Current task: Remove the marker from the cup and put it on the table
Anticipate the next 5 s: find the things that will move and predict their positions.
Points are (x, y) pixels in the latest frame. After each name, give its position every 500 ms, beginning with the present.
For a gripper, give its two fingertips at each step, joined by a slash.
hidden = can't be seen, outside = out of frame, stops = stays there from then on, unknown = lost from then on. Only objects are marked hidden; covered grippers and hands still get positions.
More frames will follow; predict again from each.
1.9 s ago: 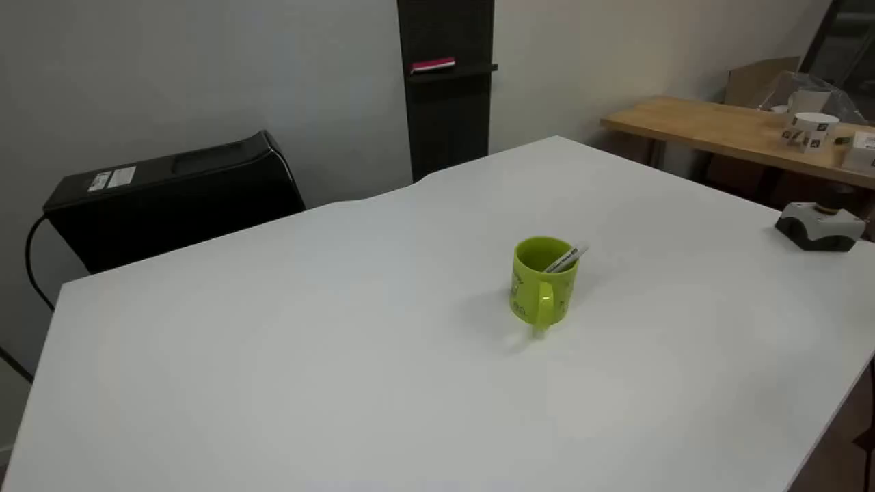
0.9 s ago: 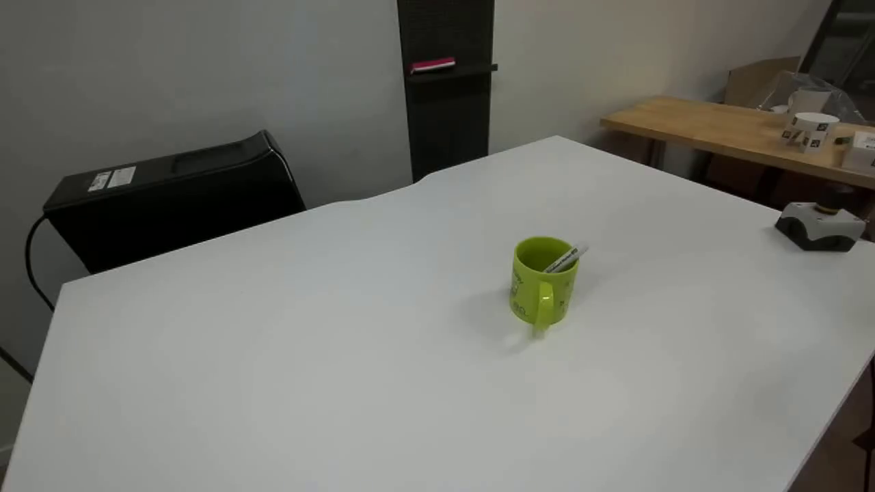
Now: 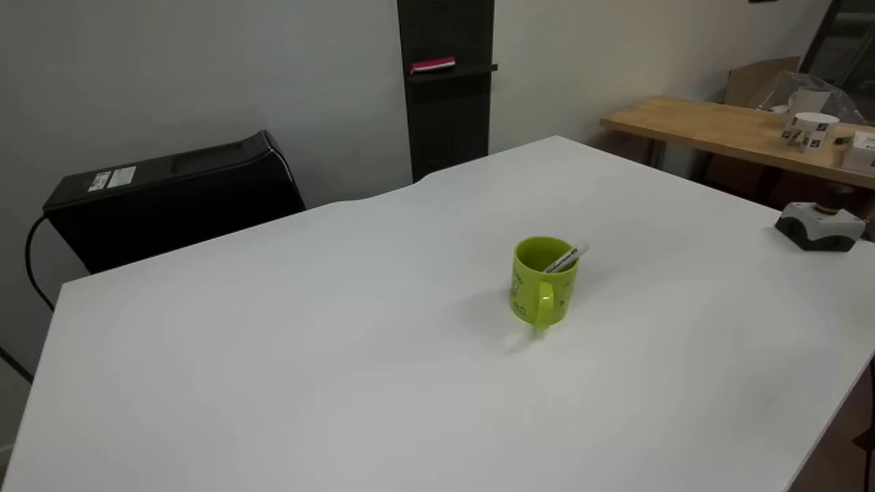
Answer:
gripper: outside (698, 56)/(646, 50) (665, 99)/(610, 96) (653, 126)/(599, 127) (653, 126)/(599, 126) (654, 151)/(601, 155) (641, 178)/(590, 185) (626, 203)/(577, 213) (621, 217)/(573, 230) (620, 223)/(570, 238) (621, 232)/(571, 247)

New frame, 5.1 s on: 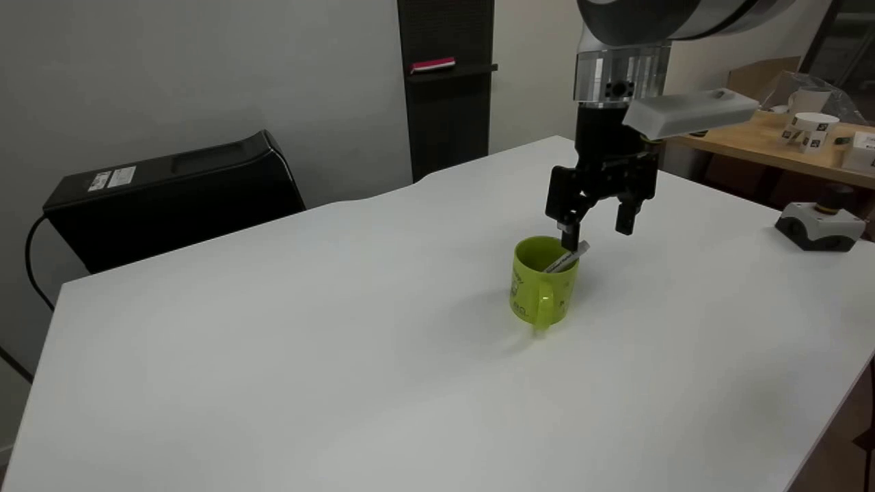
white marker with blue cap: (555, 267) (555, 265) (554, 265) (546, 261) (551, 263) (554, 262) (555, 260) (555, 257) (556, 236) (556, 194) (561, 144)
green mug: (544, 282) (544, 282) (544, 282) (544, 282) (544, 282) (545, 281) (546, 280) (547, 279) (549, 274) (552, 266) (552, 265)
gripper: (621, 233)/(572, 249) (612, 249)/(584, 259) (601, 256)/(599, 256) (603, 241)/(584, 248) (603, 218)/(560, 233) (590, 216)/(544, 233) (584, 236)/(561, 245) (577, 234)/(564, 239) (569, 204)/(559, 207) (558, 156)/(548, 158) (560, 105)/(550, 108)

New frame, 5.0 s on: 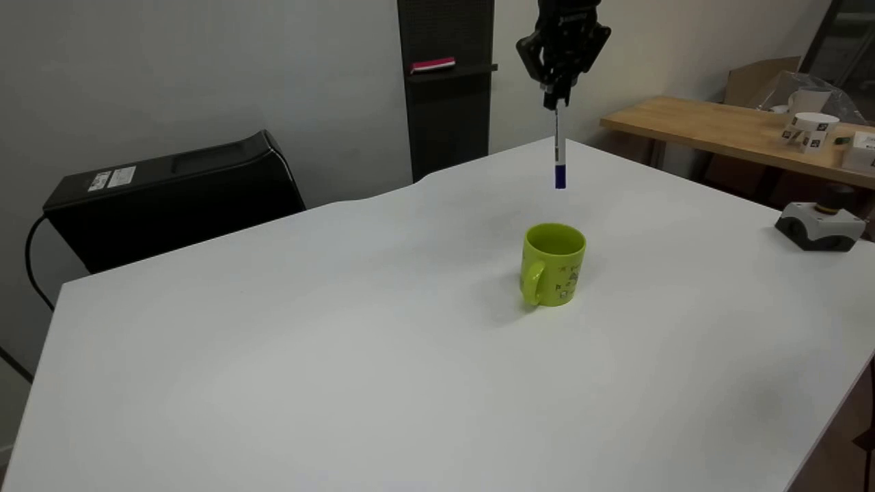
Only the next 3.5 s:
white marker with blue cap: (561, 144) (594, 165) (622, 205) (635, 235) (630, 267) (617, 277) stops
gripper: (560, 105)/(550, 108) (591, 126)/(582, 130) (626, 170)/(617, 173) (635, 197)/(625, 199) (644, 214)/(628, 218) (655, 205)/(613, 218) (644, 166)/(595, 182) (629, 143)/(581, 160)

